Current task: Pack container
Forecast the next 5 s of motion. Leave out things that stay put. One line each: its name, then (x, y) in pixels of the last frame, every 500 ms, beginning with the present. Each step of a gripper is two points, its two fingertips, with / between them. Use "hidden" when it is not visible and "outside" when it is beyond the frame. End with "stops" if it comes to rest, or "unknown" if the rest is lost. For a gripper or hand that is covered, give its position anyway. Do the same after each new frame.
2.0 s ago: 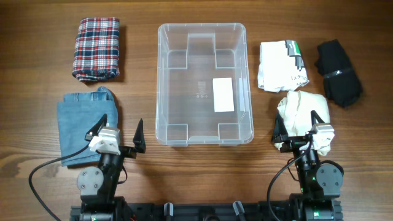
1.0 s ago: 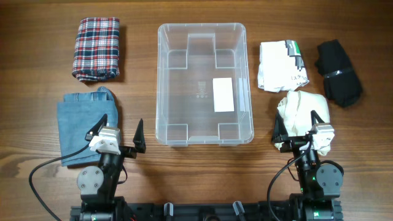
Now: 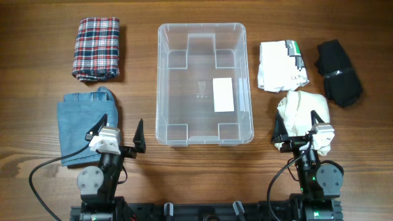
robot's right gripper: (275, 113)/(308, 111) (275, 113)/(308, 111) (275, 113)/(308, 111) (275, 113)/(308, 111) (275, 113)/(308, 111) (275, 113)/(308, 111) (275, 113)/(308, 111) (275, 113)/(308, 111) (275, 113)/(308, 111) (275, 113)/(308, 111) (282, 109)/(316, 104)

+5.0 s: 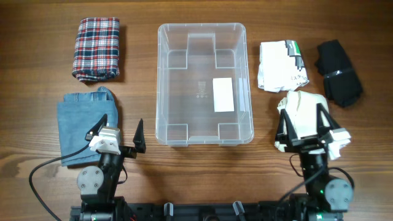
black rolled garment: (339, 73) (339, 73) (339, 73) (339, 73) (339, 73) (334, 75) (325, 78) (324, 72) (330, 50) (337, 28) (237, 29)
robot's right gripper: (282, 109)/(316, 104) (322, 46)/(369, 47) (378, 20)/outside (359, 48)/(391, 54) (342, 62)/(369, 65) (328, 70)/(348, 75) (323, 75)/(335, 80) (327, 72)/(330, 74) (349, 49)/(349, 50) (365, 7)/(365, 8) (246, 20)/(248, 22)

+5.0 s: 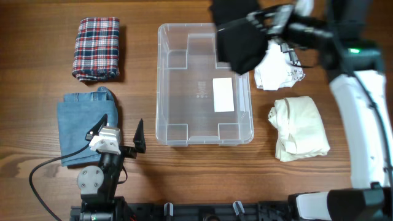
black rolled garment: (237, 29) (193, 47) (182, 58) (183, 61) (183, 66) (183, 68) (183, 70) (182, 70) (184, 71) (187, 72) (189, 74)
robot's right gripper: (246, 20)/(248, 22) (202, 44)/(205, 46) (188, 56)/(192, 59) (187, 60)/(193, 64) (186, 61)/(194, 67) (192, 63)/(208, 64) (185, 67)/(199, 64) (183, 60)/(189, 58) (182, 71)/(183, 71) (194, 74)/(194, 73) (205, 57)/(208, 56)

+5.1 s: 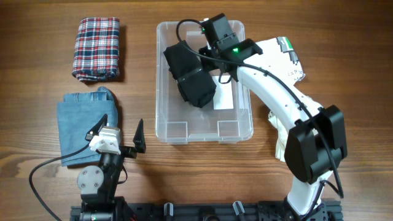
black rolled garment: (190, 74) (190, 74) (189, 75) (184, 78) stops
robot's right gripper: (209, 57)/(212, 56) (214, 68)/(217, 67) (212, 80)/(215, 79) (201, 87)/(203, 87) (197, 78)/(199, 78) (175, 55)/(177, 54) (176, 64)/(177, 64) (176, 68)/(178, 67) (179, 68)/(182, 68) (175, 62)/(183, 61) (203, 42)/(205, 42)

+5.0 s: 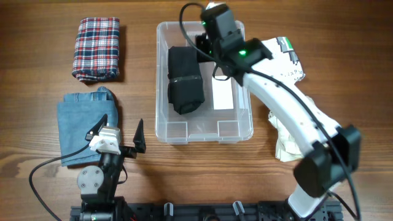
robot's right gripper: (203, 45)/(205, 45) (203, 72)/(204, 71) (198, 75)/(199, 75) (205, 72)/(206, 71) (205, 75)/(206, 75) (198, 78)/(199, 78) (196, 78)/(201, 78) (238, 38)/(263, 40) (301, 87)/(330, 96) (287, 116)/(312, 124) (268, 122)/(292, 130)

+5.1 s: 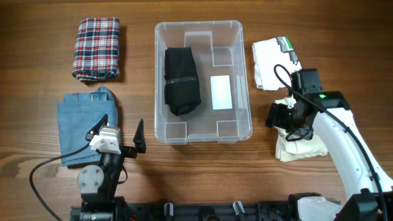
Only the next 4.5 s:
cream folded garment: (299, 128) (298, 128) (311, 117) (319, 112) (319, 112) (319, 112) (319, 112) (319, 111) (316, 108) (312, 94)
robot's right gripper: (265, 121)/(290, 130) (261, 121)/(285, 130) (283, 100)/(302, 113) (300, 83)/(319, 103) (329, 89)/(350, 114) (331, 103)/(351, 126) (334, 106)/(353, 130) (322, 107)/(338, 128) (321, 102)/(333, 119) (317, 100)/(320, 107)

